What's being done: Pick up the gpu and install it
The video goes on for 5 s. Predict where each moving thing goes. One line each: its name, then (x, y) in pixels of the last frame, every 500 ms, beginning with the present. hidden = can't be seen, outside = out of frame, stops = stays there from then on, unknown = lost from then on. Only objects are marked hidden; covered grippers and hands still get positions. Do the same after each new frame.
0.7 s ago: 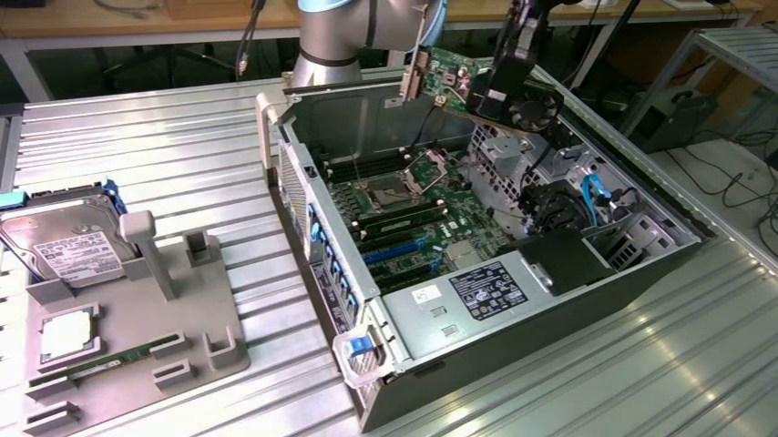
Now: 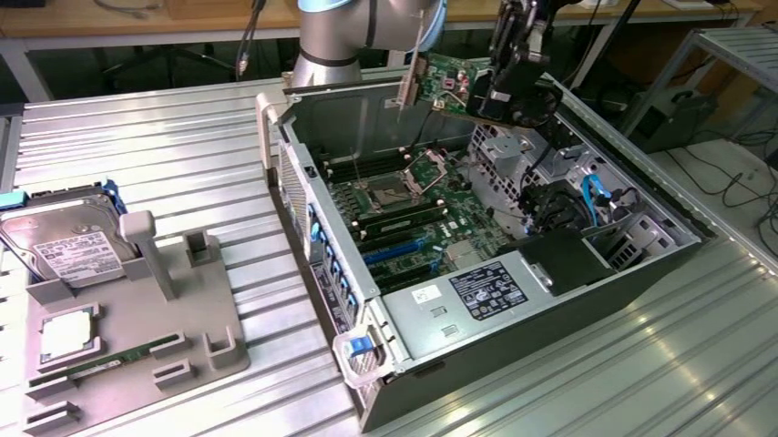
green graphics card with metal bracket: (480, 92) (478, 92) (476, 92) (473, 92) (470, 92) (469, 93) (468, 94) (466, 94) (461, 93) stops

